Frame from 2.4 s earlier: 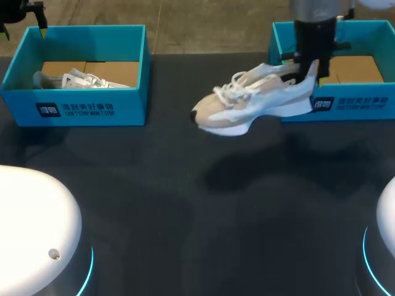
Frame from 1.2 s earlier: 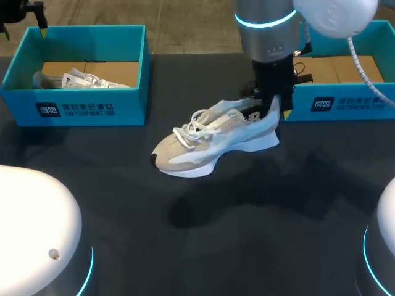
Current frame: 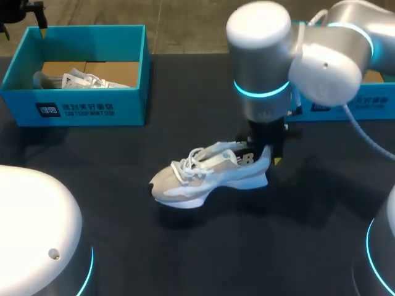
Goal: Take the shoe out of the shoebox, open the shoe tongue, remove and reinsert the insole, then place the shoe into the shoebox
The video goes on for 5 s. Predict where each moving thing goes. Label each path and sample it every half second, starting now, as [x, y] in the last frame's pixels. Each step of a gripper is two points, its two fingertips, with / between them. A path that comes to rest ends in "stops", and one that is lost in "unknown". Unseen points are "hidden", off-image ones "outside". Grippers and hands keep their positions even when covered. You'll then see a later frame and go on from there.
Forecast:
beige and white sneaker: [210, 175] [201, 185] [196, 192] stops
black insole with white logo: [211, 178] [203, 188] [197, 194] stops
robot's right gripper: [268, 162]/[273, 161] [256, 174]/[262, 174] [249, 180]/[254, 180] [240, 178]/[256, 177] [222, 170]/[253, 160] [215, 171]/[238, 150] [224, 177]/[234, 151] [235, 175]/[233, 150] [253, 170]/[244, 143] [264, 182]/[254, 153] [266, 186]/[261, 159]

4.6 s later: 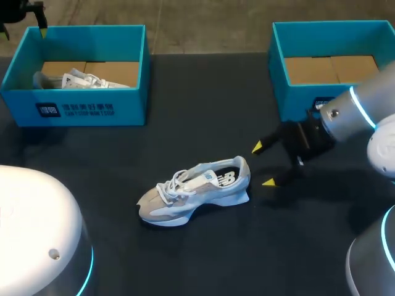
beige and white sneaker: [194, 192] [194, 192] [194, 192] [194, 192] [194, 192] [194, 192] [194, 192] [194, 192] [193, 191] [195, 188] [200, 184]
black insole with white logo: [196, 195] [196, 195] [196, 195] [196, 195] [196, 195] [196, 195] [196, 195] [196, 195] [194, 194] [196, 190] [201, 185]
robot's right gripper: [264, 184]/[255, 155] [266, 190]/[261, 162] [268, 190]/[262, 162] [269, 192]/[266, 165] [269, 194]/[267, 166] [261, 194]/[258, 166] [246, 193]/[240, 167] [238, 197]/[230, 171] [234, 198]/[224, 173] [233, 194]/[227, 171] [240, 197]/[239, 172]

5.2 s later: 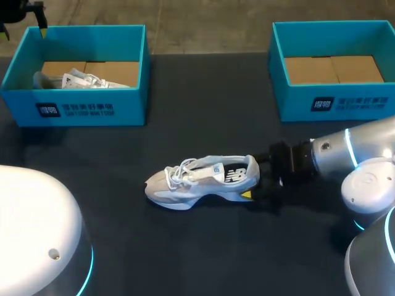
robot's left gripper: [41, 35]/[9, 38] [41, 35]/[9, 38] [41, 35]/[9, 38] [42, 35]/[10, 38] [51, 41]/[19, 50] [57, 49]/[32, 67] [64, 53]/[55, 75] [61, 52]/[61, 74] [66, 57]/[83, 76] [84, 71]/[114, 79] [117, 87]/[148, 92]

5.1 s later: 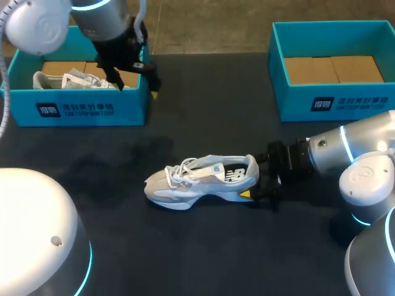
robot's left gripper: [123, 88]/[154, 94] [151, 106]/[180, 115] [166, 117]/[195, 127] [165, 122]/[195, 131] [178, 139]/[211, 147] [195, 146]/[226, 157] [202, 157]/[231, 170] [192, 163]/[222, 174] [185, 160]/[208, 167] [194, 165]/[196, 165] [170, 159]/[171, 159]

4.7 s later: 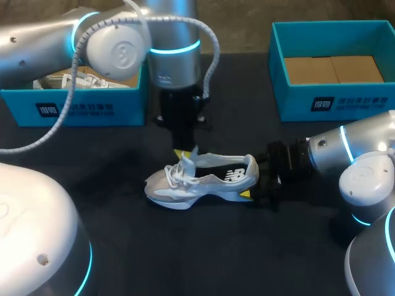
robot's left gripper: [185, 159]/[187, 159] [161, 168]/[163, 168] [151, 185]/[152, 186] [145, 176]/[170, 181] [154, 144]/[179, 157] [189, 136]/[192, 141] [194, 139]/[194, 139] [211, 147]/[211, 147] [225, 166]/[225, 166] [230, 172]/[230, 172] [226, 181]/[226, 182]

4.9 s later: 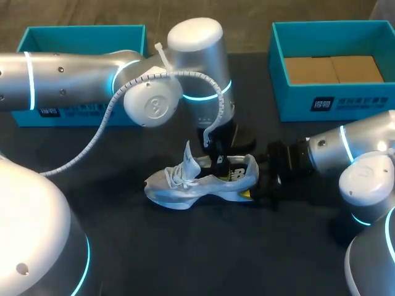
black insole with white logo: [202, 184] [202, 184] [202, 184] [202, 184] [202, 183] [202, 179] [202, 175] [203, 171] [208, 168] [220, 164] [225, 163]
robot's left gripper: [226, 178]/[226, 179] [227, 178]/[225, 187] [229, 177]/[226, 189] [226, 177]/[224, 188] [223, 180]/[223, 182] [219, 174]/[219, 175] [217, 169]/[216, 170] [216, 164]/[216, 165] [219, 160]/[219, 161] [236, 157]/[236, 158] [240, 154]/[238, 165]

